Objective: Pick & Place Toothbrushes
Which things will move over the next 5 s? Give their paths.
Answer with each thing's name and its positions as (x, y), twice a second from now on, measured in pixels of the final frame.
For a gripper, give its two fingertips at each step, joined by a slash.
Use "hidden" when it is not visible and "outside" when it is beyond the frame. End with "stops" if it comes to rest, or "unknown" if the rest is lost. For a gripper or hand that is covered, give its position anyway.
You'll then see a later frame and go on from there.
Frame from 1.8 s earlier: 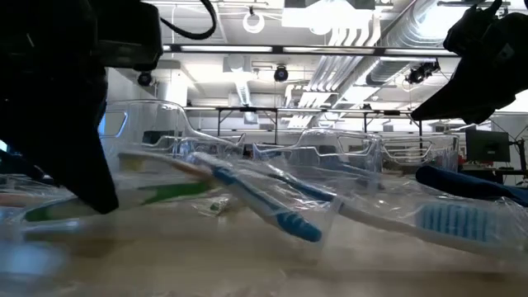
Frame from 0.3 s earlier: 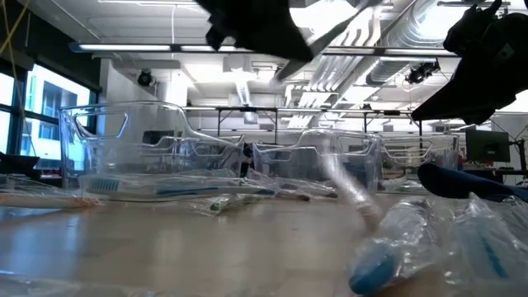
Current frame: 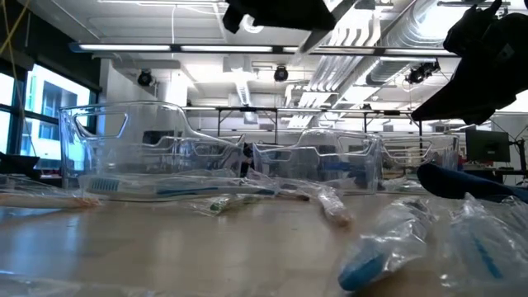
wrapped green toothbrush: (334, 19) (345, 5) (346, 3) (346, 3) (346, 3) (344, 6) (343, 6) (343, 7) (343, 7) (344, 6) (353, 14)
robot's left gripper: (327, 25)/(330, 24) (341, 6)/(344, 4) (342, 2)/(345, 0) (342, 3)/(345, 0) (342, 3)/(345, 1) (341, 6)/(344, 4) (341, 7)/(343, 5) (340, 7)/(343, 5) (340, 7)/(343, 5) (338, 9)/(348, 2) outside
robot's right gripper: (414, 116)/(414, 116) (417, 116)/(417, 116) (412, 11)/(412, 11) outside outside outside outside outside outside outside outside

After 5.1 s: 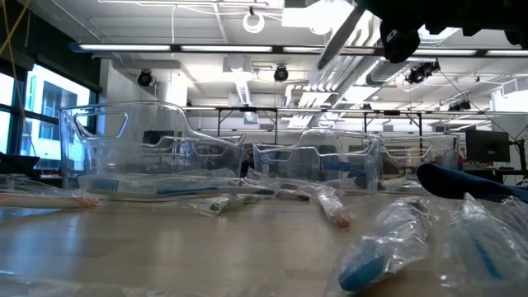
wrapped green toothbrush: (355, 17) (380, 28) (405, 39) (402, 61) (396, 111) (396, 139) (398, 146) (400, 158) (402, 177) stops
robot's right gripper: outside (375, 15)/(374, 16) (402, 34)/(403, 35) (399, 56)/(401, 56) (391, 112)/(392, 112) (393, 135)/(394, 136) (393, 136)/(397, 137) (391, 127)/(402, 130) (402, 136)/(415, 138) (397, 125)/(409, 128) (394, 100)/(404, 105)

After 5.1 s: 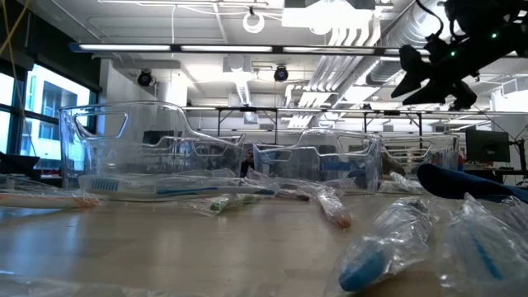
robot's right gripper: (395, 94)/(405, 101) (389, 62)/(391, 73) (395, 23)/(394, 23) (390, 25)/(390, 25) outside outside outside outside outside outside (429, 9)/(429, 9)

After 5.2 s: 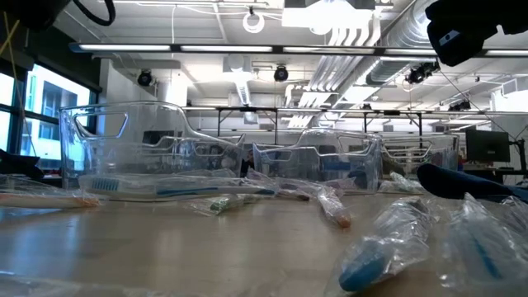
robot's right gripper: (430, 12)/(430, 13) (426, 17)/(426, 17) (426, 18)/(426, 18) (426, 18)/(426, 18) (426, 18)/(426, 18) (426, 18)/(426, 18) (426, 18)/(426, 18) (428, 26)/(427, 26) (425, 30)/(425, 30) stops

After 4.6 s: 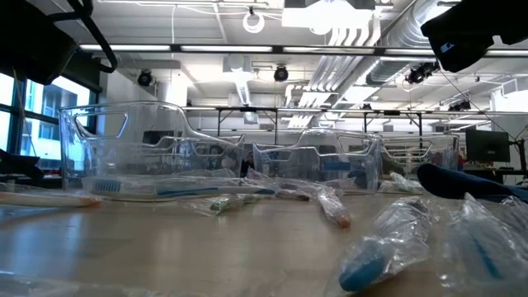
wrapped orange toothbrush: (21, 199) (21, 198) (21, 199) (23, 187) (25, 175) (30, 126) (34, 77) (62, 50) (126, 55) (189, 60) (209, 59)
robot's left gripper: outside outside outside outside outside outside outside outside outside (212, 55)/(212, 55) (182, 49)/(182, 49)

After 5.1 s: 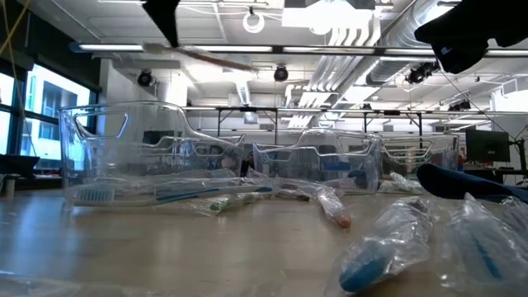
wrapped orange toothbrush: (200, 58) (167, 81) (158, 120) (146, 145) (144, 158) (145, 175) stops
robot's left gripper: (176, 49)/(176, 49) (156, 72)/(156, 72) (147, 114)/(147, 114) (137, 141)/(137, 141) (141, 142)/(142, 142) (146, 140)/(150, 141) (180, 112)/(183, 113) (213, 78)/(214, 77) outside outside outside
robot's right gripper: (418, 35)/(418, 35) (419, 41)/(418, 41) (418, 46)/(418, 46) (412, 51)/(411, 51) stops

